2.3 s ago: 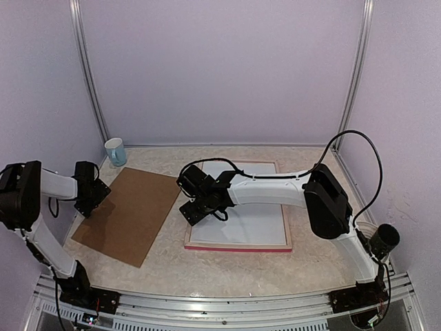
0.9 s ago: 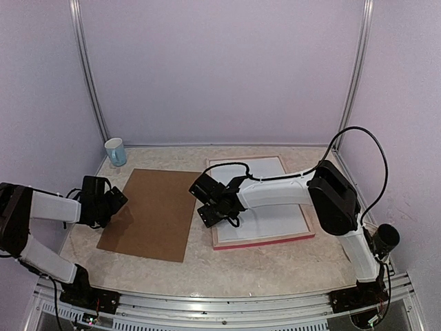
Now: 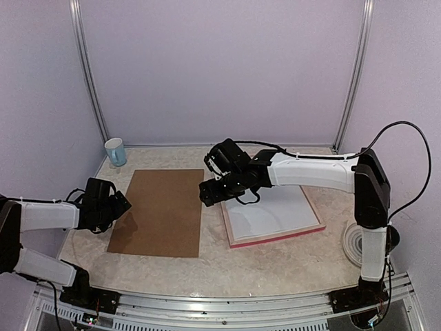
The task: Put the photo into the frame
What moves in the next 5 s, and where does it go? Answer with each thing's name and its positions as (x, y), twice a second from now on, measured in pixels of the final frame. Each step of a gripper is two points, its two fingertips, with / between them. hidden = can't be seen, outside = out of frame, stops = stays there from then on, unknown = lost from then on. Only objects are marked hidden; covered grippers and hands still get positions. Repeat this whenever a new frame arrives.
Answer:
brown backing board: (161, 208) (161, 208) (161, 208) (162, 208) (164, 208) (167, 208) (175, 205) (191, 205) (198, 205) stops
robot's left gripper: (109, 218)/(127, 202) (112, 216)/(131, 201) (116, 214)/(134, 199) (118, 214)/(135, 200) (119, 214)/(135, 201) (122, 215)/(138, 202) (128, 220)/(145, 207) (147, 218)/(165, 206) (153, 218)/(171, 206) stops
robot's right gripper: (201, 199)/(223, 192) (183, 210)/(203, 209) (188, 211)/(207, 214) (185, 207)/(203, 214) (187, 205)/(204, 214) (190, 204)/(206, 212) (198, 197)/(213, 206) (219, 193)/(233, 203) (232, 195)/(246, 205) stops

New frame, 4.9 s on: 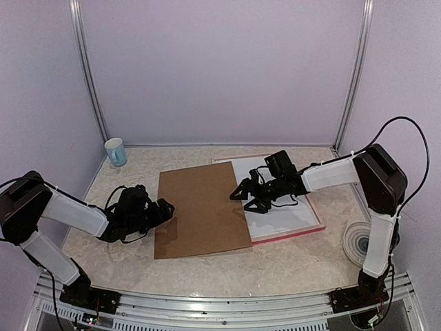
brown backing board: (200, 205) (201, 205) (200, 202) (199, 199) (201, 194) (203, 190) (204, 187) (206, 185) (207, 181) (207, 178) (208, 175)
robot's left gripper: (155, 219)/(173, 208) (157, 218)/(175, 207) (157, 218)/(175, 207) (157, 218)/(175, 207) (161, 218)/(179, 207) (166, 218)/(184, 207) (170, 218)/(188, 208) (174, 217)/(192, 207) (179, 214)/(197, 204) (181, 212)/(199, 201) (183, 211)/(201, 201)
robot's right gripper: (232, 197)/(245, 208) (230, 200)/(242, 211) (229, 197)/(241, 207) (227, 188)/(239, 198) (225, 181)/(236, 191) (224, 173)/(234, 183) (223, 168)/(233, 179) (222, 165)/(232, 176) (222, 159)/(231, 170) (217, 153)/(225, 165) (212, 149)/(219, 162)

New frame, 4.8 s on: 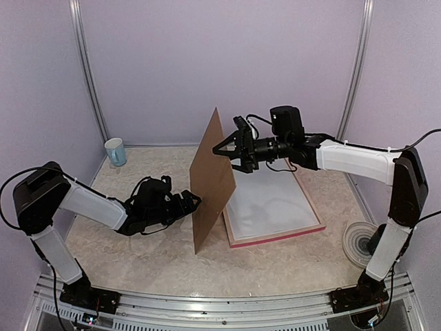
robot's left gripper: (183, 211)/(200, 200) (186, 212)/(204, 202) (190, 207)/(207, 197) (193, 204)/(211, 193) (194, 201)/(212, 192) (191, 194)/(210, 184) (187, 177)/(206, 165) (186, 164)/(203, 149) (188, 161)/(204, 145) (191, 149)/(206, 131) (196, 149)/(211, 132)
robot's right gripper: (213, 151)/(221, 163) (209, 147)/(217, 160) (207, 149)/(214, 162) (205, 151)/(212, 163) (205, 156)/(213, 168) (206, 157)/(214, 169) (207, 159)/(215, 171) stops

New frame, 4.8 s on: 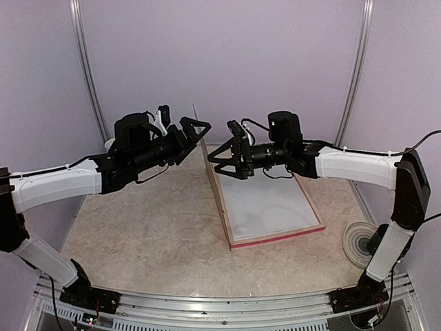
brown backing board: (210, 172) (210, 172) (207, 172) (198, 177) (191, 182) (186, 187) (184, 191) (183, 192) (181, 192) (180, 192) (178, 185)
robot's left gripper: (195, 144)/(210, 126) (197, 152)/(213, 136) (197, 153)/(212, 136) (180, 153)/(194, 137) (172, 168)/(183, 156) (162, 177)/(169, 168) (158, 182)/(162, 176) (154, 187)/(157, 184) (155, 190)/(155, 189) (151, 187)/(151, 186) (147, 178)/(147, 178)
robot's right gripper: (210, 158)/(216, 169) (209, 159)/(216, 171) (209, 161)/(215, 173) (212, 174)/(220, 186) (217, 181)/(226, 192) (220, 188)/(229, 198) (222, 191)/(231, 201) (222, 192)/(231, 201) (222, 193)/(231, 203) (230, 186)/(238, 196) (255, 168)/(265, 180)

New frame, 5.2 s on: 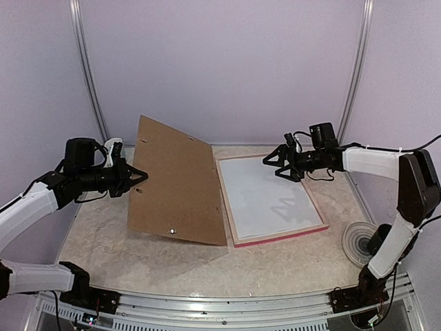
brown backing board: (177, 182) (182, 170) (196, 172) (199, 174) (201, 175) (203, 177) (205, 177) (206, 177) (206, 177) (210, 181) (218, 192)
red-edged wooden picture frame with white sheet: (265, 193) (265, 193) (265, 193) (265, 193) (258, 195) (251, 198) (244, 201) (239, 208) (233, 214) (230, 217) (230, 217)
robot's left gripper: (146, 176)/(146, 176) (148, 169)/(149, 169) (158, 176)/(159, 175) (161, 178)/(161, 178) (162, 179)/(162, 179) (164, 181)/(165, 180) (168, 182)/(168, 181) (169, 180)/(169, 180) (169, 179)/(169, 178) (172, 185)/(172, 185) (181, 195)/(181, 195)
robot's right gripper: (264, 161)/(276, 173) (287, 164)/(303, 175) (297, 172)/(313, 183) (297, 176)/(308, 184) (299, 182)/(304, 184) (293, 188)/(296, 190) (284, 197)/(288, 198) (276, 204)/(280, 205) (273, 211)/(278, 212) (270, 197)/(284, 200) (271, 176)/(287, 178)

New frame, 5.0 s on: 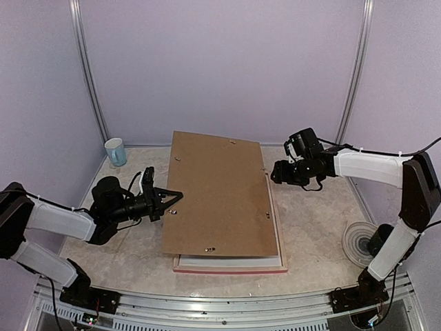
brown backing board: (218, 193) (223, 197) (225, 198) (226, 199) stops
robot's left gripper: (182, 195)/(182, 195) (187, 201)/(187, 200) (188, 201)/(188, 201) (189, 202)/(189, 202) stops
robot's right gripper: (271, 177)/(287, 179) (270, 179)/(286, 180) (269, 175)/(286, 176) (269, 173)/(286, 173) (273, 170)/(291, 171) (278, 175)/(292, 181) (274, 190)/(279, 197) (269, 194)/(271, 201) (262, 197)/(263, 203) (259, 200)/(259, 205) (260, 202)/(259, 204)

